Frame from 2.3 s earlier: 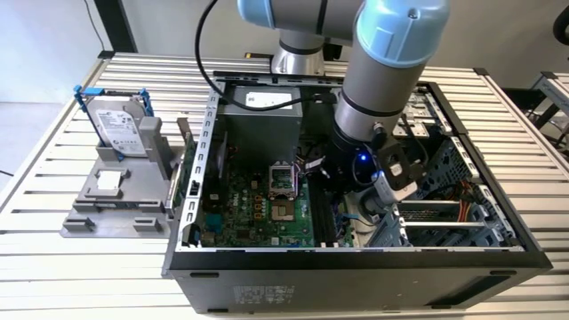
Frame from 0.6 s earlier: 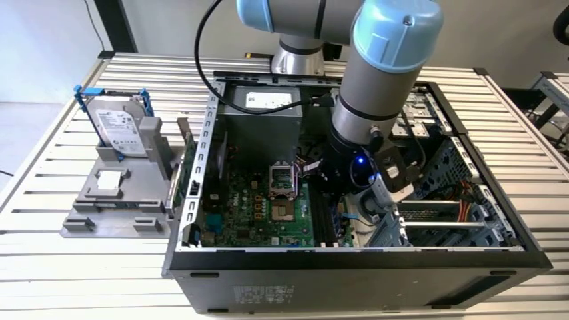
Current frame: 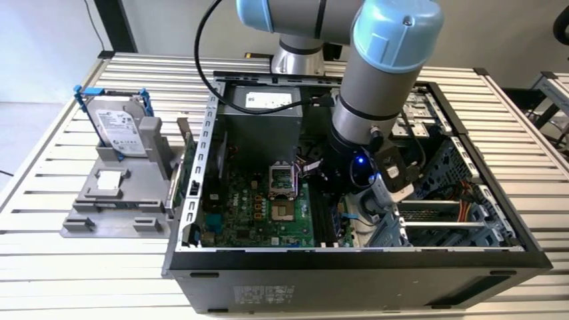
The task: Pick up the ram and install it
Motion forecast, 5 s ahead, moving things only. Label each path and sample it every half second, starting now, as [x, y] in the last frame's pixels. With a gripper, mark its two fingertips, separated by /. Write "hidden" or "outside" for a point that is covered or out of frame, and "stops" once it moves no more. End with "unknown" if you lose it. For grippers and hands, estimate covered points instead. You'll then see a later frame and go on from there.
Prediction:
gripper: [332, 202]/[332, 202] [331, 202]/[331, 202] [331, 203]/[331, 203] [330, 205]/[330, 205] [330, 205]/[330, 205] [357, 198]/[308, 196] [361, 190]/[310, 188] [363, 185]/[311, 184] [336, 189]/[336, 189] stops

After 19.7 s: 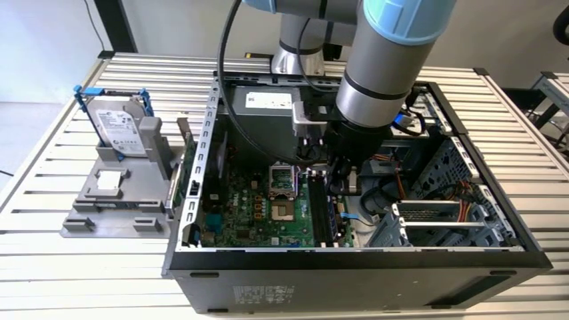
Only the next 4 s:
gripper: [331, 193]/[331, 193] [331, 192]/[331, 192] [332, 191]/[332, 191] [332, 192]/[332, 192] [330, 194]/[330, 194] [329, 197]/[329, 197] [330, 194]/[330, 194] [333, 186]/[333, 186] [335, 178]/[335, 178]

